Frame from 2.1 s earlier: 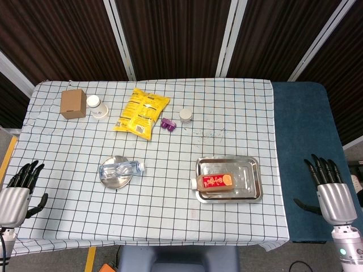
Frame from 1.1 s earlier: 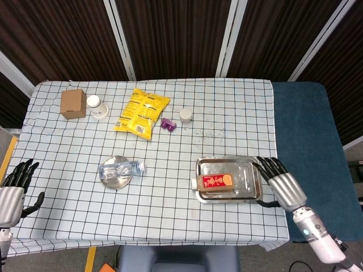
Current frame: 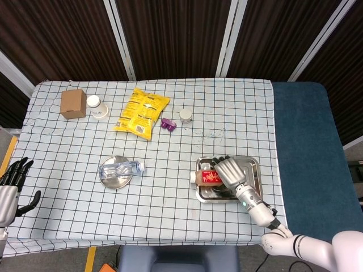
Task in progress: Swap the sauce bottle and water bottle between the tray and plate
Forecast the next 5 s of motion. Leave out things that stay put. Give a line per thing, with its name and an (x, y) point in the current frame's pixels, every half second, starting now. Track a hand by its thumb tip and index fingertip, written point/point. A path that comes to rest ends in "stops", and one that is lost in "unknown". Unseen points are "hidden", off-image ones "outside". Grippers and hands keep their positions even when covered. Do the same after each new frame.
sauce bottle with red label: (212, 178) (191, 166) (170, 155) (168, 159) stops
clear water bottle: (121, 169) (121, 169) (121, 169) (121, 169) (121, 169) (121, 169) (121, 169) (121, 169) (121, 169) (122, 175) (127, 179)
round metal plate: (116, 172) (116, 172) (116, 172) (116, 172) (116, 172) (116, 172) (116, 172) (116, 172) (116, 172) (112, 177) (110, 179)
left robot hand: (39, 192)/(32, 162) (40, 192)/(33, 162) (38, 192)/(32, 162) (41, 193)/(36, 162) (59, 193)/(59, 164) (91, 194)/(98, 165) (118, 193)/(127, 164) (127, 191)/(137, 162) (132, 185)/(140, 158) (132, 181)/(138, 159) (139, 184)/(145, 165)
right robot hand: (213, 189)/(212, 163) (195, 176)/(192, 154) (174, 164)/(169, 141) (174, 167)/(158, 137) (230, 182)/(221, 146) (274, 200)/(274, 162) (290, 206)/(299, 167) (289, 207)/(298, 168) (288, 207)/(297, 169) stops

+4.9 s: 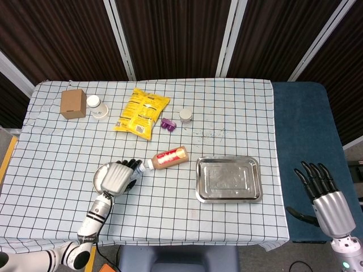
clear water bottle: (124, 176) (148, 199) (164, 205) (167, 195) (168, 185) stops
left robot hand: (136, 181)/(141, 162) (158, 206)/(169, 187) (176, 211)/(188, 196) (178, 209)/(193, 194) (175, 201)/(191, 184) (178, 185)/(192, 164) (184, 170)/(194, 151) (178, 164)/(185, 144) (170, 162)/(175, 142) (166, 163)/(171, 142) (164, 164)/(170, 143)
right robot hand: (286, 208)/(294, 169) (287, 211)/(295, 172) (287, 212)/(295, 173) (287, 212)/(294, 173) (286, 212)/(293, 173) (285, 215)/(290, 176) (284, 218)/(288, 179) stops

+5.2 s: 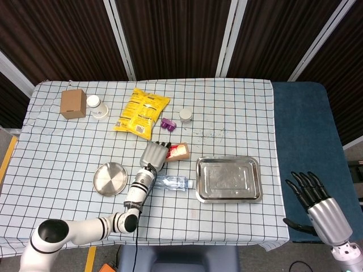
sauce bottle with red label: (168, 154) (132, 148) (113, 168) (117, 176) stops
left robot hand: (164, 164)/(170, 143) (125, 160)/(130, 138) (106, 180)/(111, 158) (109, 189)/(115, 166) (104, 190)/(111, 165) (85, 187)/(88, 162) (55, 188)/(52, 163) (52, 189)/(50, 164) (53, 191)/(51, 166) stops
right robot hand: (284, 219)/(285, 180) (282, 220)/(285, 181) (282, 219)/(284, 180) (282, 219)/(283, 180) (281, 219)/(282, 180) (274, 219)/(272, 180) (243, 217)/(229, 182) (209, 210)/(196, 183) (185, 202)/(176, 181) (175, 197)/(166, 174) (175, 189)/(168, 167)

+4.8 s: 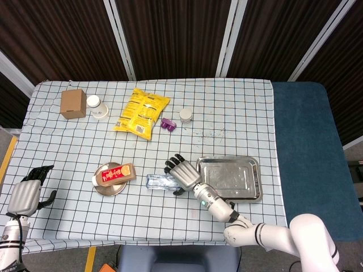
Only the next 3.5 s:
clear water bottle: (168, 182) (174, 174) (207, 174) (229, 177) (230, 182) (234, 185) stops
left robot hand: (55, 191)/(53, 166) (56, 192)/(55, 167) (58, 193)/(58, 169) (59, 194)/(59, 169) (59, 194)/(60, 170) stops
right robot hand: (174, 193)/(166, 171) (176, 183)/(171, 162) (211, 184)/(208, 163) (233, 187)/(232, 166) (237, 190)/(234, 167) (248, 191)/(239, 155) (293, 191)/(302, 152) (298, 188)/(311, 150)

